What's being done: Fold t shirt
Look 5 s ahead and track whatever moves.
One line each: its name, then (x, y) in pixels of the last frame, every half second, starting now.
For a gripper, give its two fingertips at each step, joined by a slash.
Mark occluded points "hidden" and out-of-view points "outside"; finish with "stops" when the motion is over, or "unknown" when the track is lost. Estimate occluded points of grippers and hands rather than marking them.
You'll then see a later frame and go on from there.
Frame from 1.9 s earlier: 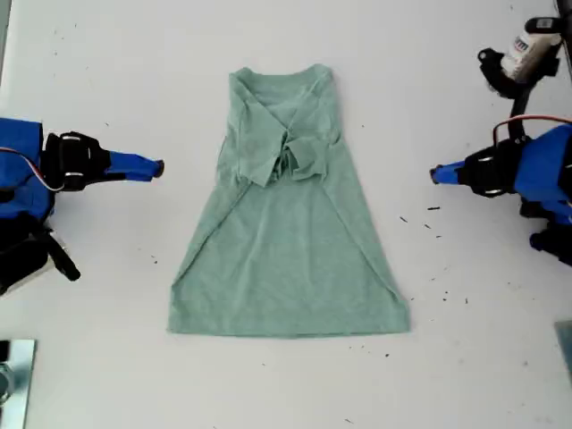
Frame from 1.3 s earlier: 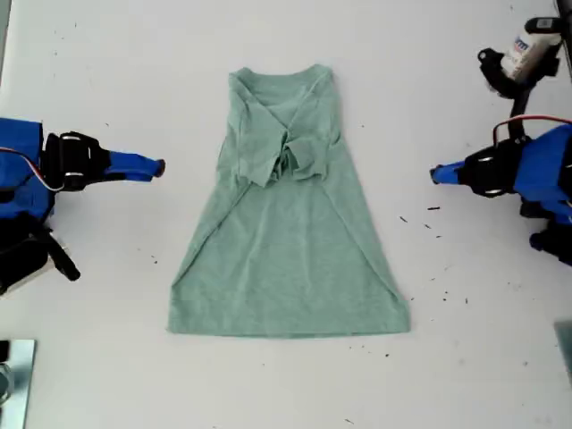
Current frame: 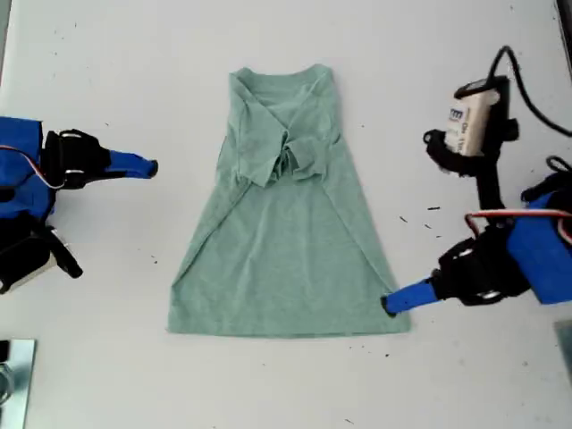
robot's left gripper: (157, 175)/(157, 174) (157, 175)/(158, 174) (157, 175)/(158, 174) (157, 175)/(158, 174) (157, 175)/(158, 174) (157, 175)/(159, 174) (157, 181)/(157, 181) (136, 219)/(136, 219) (160, 260)/(172, 263) (171, 271)/(186, 276) (179, 291)/(204, 300)
robot's right gripper: (437, 277)/(397, 293) (428, 267)/(386, 283) (406, 279)/(403, 280) (405, 277)/(404, 278) (336, 289)/(332, 291) (353, 282)/(318, 304) (449, 204)/(446, 205) (444, 199)/(441, 200) stops

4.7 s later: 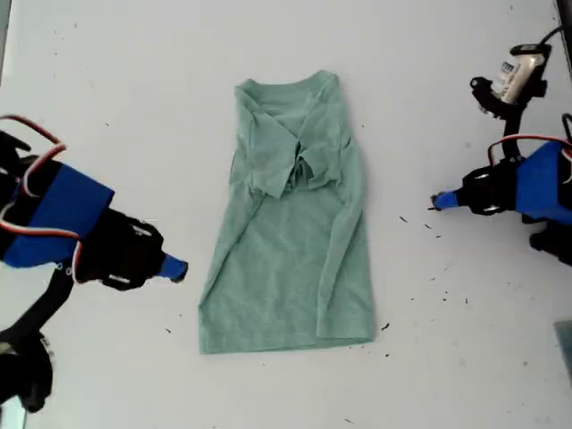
green t-shirt: (291, 230) (291, 230) (291, 230) (271, 240) (260, 242) (275, 241) (282, 237) (288, 233) stops
robot's left gripper: (177, 275)/(181, 276) (183, 291)/(219, 305) (187, 288)/(223, 296) (189, 300)/(192, 300) (178, 290)/(179, 290) (235, 308)/(235, 308) (265, 302)/(265, 302) (282, 307)/(283, 308) (289, 298)/(321, 306) (198, 281)/(208, 281) (142, 238)/(142, 238)

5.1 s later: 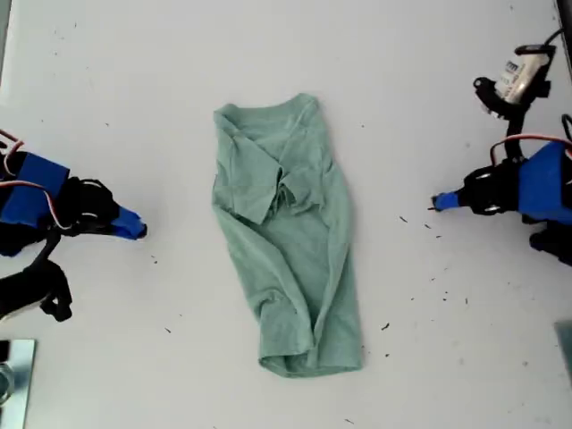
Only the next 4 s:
green t-shirt: (290, 231) (290, 231) (290, 231) (290, 231) (289, 249) (288, 274) (280, 262) (278, 241) (277, 218)
robot's left gripper: (143, 233)/(143, 233) (142, 259)/(148, 258) (221, 324)/(261, 334) (248, 331)/(282, 345) (267, 336)/(272, 338) (260, 392)/(261, 392) (251, 405)/(251, 406) (281, 249)/(282, 249) (224, 128)/(257, 118)
robot's right gripper: (444, 201)/(441, 201) (448, 208)/(440, 211) (382, 272)/(340, 297) (368, 304)/(331, 323) (348, 331)/(342, 335) (352, 379)/(350, 383) (329, 313)/(326, 316) (308, 188)/(305, 191) (367, 86)/(352, 88)

